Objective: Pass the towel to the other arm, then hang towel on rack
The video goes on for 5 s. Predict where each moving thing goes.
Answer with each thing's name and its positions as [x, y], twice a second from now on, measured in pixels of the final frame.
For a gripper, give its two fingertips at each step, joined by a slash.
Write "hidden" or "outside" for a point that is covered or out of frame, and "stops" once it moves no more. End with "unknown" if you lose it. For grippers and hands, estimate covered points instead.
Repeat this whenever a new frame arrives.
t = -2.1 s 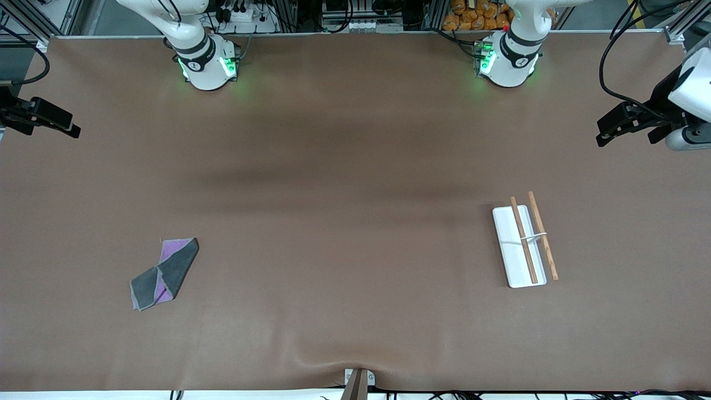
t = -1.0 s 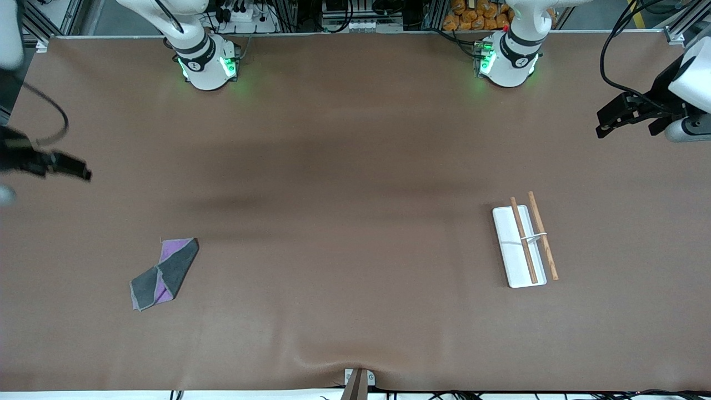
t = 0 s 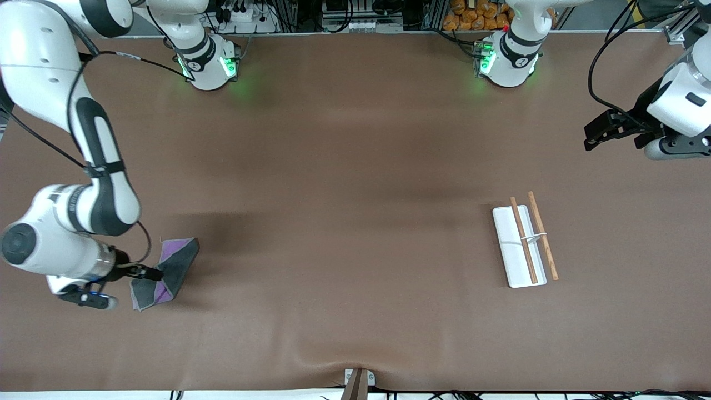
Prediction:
purple and grey towel: [166, 273] [166, 273] [167, 273] [169, 275] [173, 277] [181, 273] [211, 264] [291, 233] [374, 208] [402, 196] [412, 188]
robot's left gripper: [588, 147]/[634, 145] [584, 150]/[629, 148] [581, 156]/[625, 154] [578, 157]/[622, 155] [573, 157]/[617, 156] [551, 158]/[594, 154] [494, 174]/[532, 162] [454, 195]/[484, 175] [432, 201]/[457, 177] [436, 210]/[460, 184] [429, 202]/[452, 176]
robot's right gripper: [127, 270]/[157, 277] [154, 268]/[180, 278] [157, 271]/[182, 281] [163, 274]/[178, 280] [170, 277]/[173, 279] [163, 274]/[167, 275] [196, 268]/[201, 269] [285, 234]/[290, 233] [367, 200]/[372, 198] [391, 181]/[395, 178] [400, 174]/[404, 171]

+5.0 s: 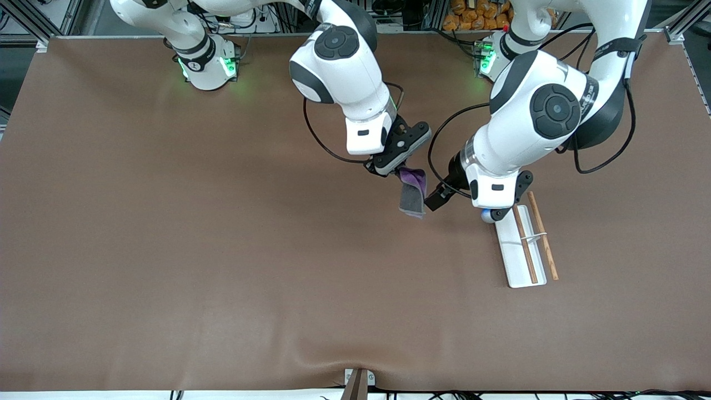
purple and grey towel: [412, 188] [410, 190] [410, 192] [410, 192] [409, 193] [407, 193] [407, 193] [420, 187] [460, 187] [493, 190] [509, 191]
robot's left gripper: [429, 202]/[452, 176] [428, 196]/[447, 176] [406, 184]/[420, 170] [407, 189]/[421, 175] [408, 194]/[420, 181] [407, 197]/[418, 185] [411, 191]/[411, 191] [426, 179]/[427, 178] [483, 175]/[483, 175] [523, 166]/[523, 166] [539, 172]/[539, 171]
robot's right gripper: [400, 174]/[404, 171] [398, 176]/[402, 173] [398, 176]/[402, 173] [398, 176]/[402, 173] [398, 176]/[402, 173] [398, 176]/[402, 173] [398, 176]/[402, 173] [398, 176]/[402, 173] [395, 179]/[405, 170] [383, 184]/[412, 161] [323, 217]/[358, 200]

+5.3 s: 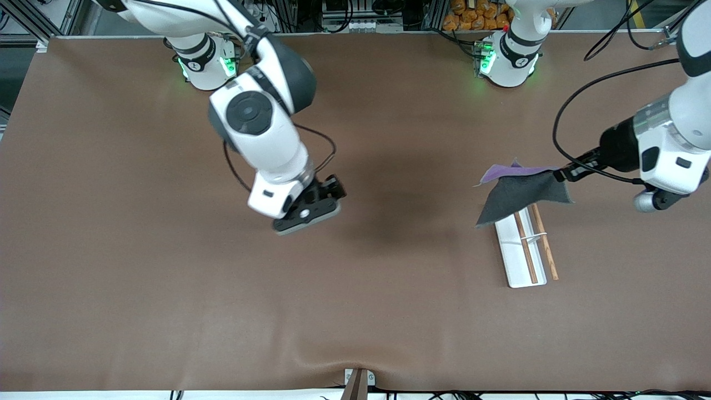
purple and grey towel: [520, 191] [538, 191] [511, 230] [505, 225] [521, 233] [531, 239] stops
robot's left gripper: [557, 176]/[558, 176] [555, 184]/[556, 184] [535, 208]/[535, 208] [535, 219]/[535, 219] [558, 226]/[558, 225] [575, 236]/[575, 236] [576, 241]/[578, 240] [574, 248]/[586, 240] [585, 255]/[609, 239] [606, 233]/[637, 220] [607, 202]/[644, 193]
robot's right gripper: [299, 220]/[334, 206] [211, 222]/[251, 216] [164, 194]/[206, 192] [94, 175]/[139, 173] [60, 145]/[107, 145] [49, 139]/[96, 140] [47, 139]/[93, 141] [49, 141]/[94, 143] [39, 144]/[81, 147] stops

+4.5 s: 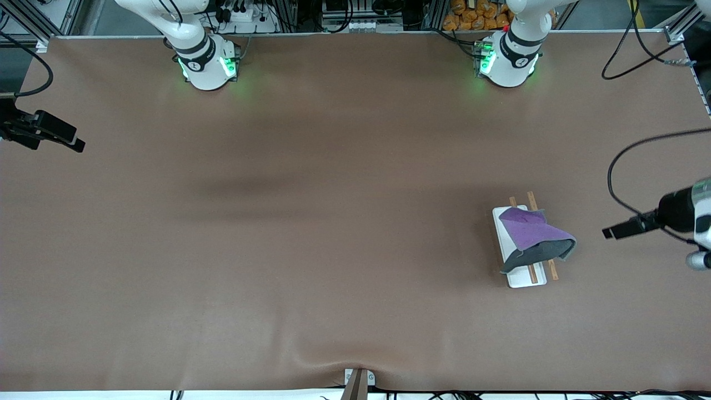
robot's left gripper: [606, 235]/[637, 222] [607, 203]/[643, 194] [602, 197]/[642, 189] [600, 196]/[641, 188] [598, 195]/[639, 187] [598, 195]/[639, 187] [597, 194]/[638, 187] [597, 191]/[638, 184] [597, 190]/[638, 183] [602, 189]/[644, 181] [606, 185]/[649, 177]

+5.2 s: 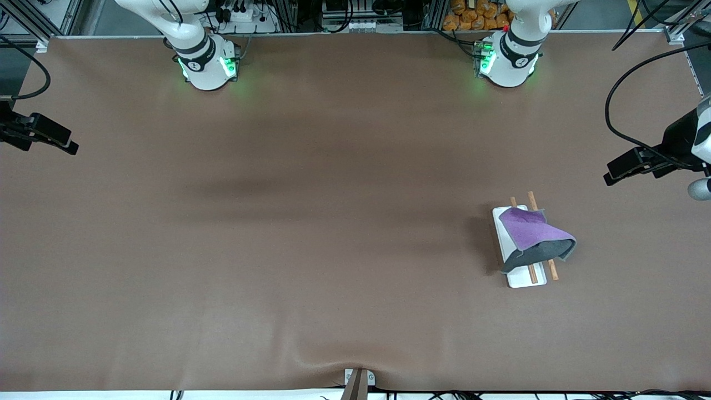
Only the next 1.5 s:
robot's left gripper: [608, 181]/[652, 174] [601, 175]/[646, 167] [599, 164]/[644, 156] [603, 148]/[649, 142]

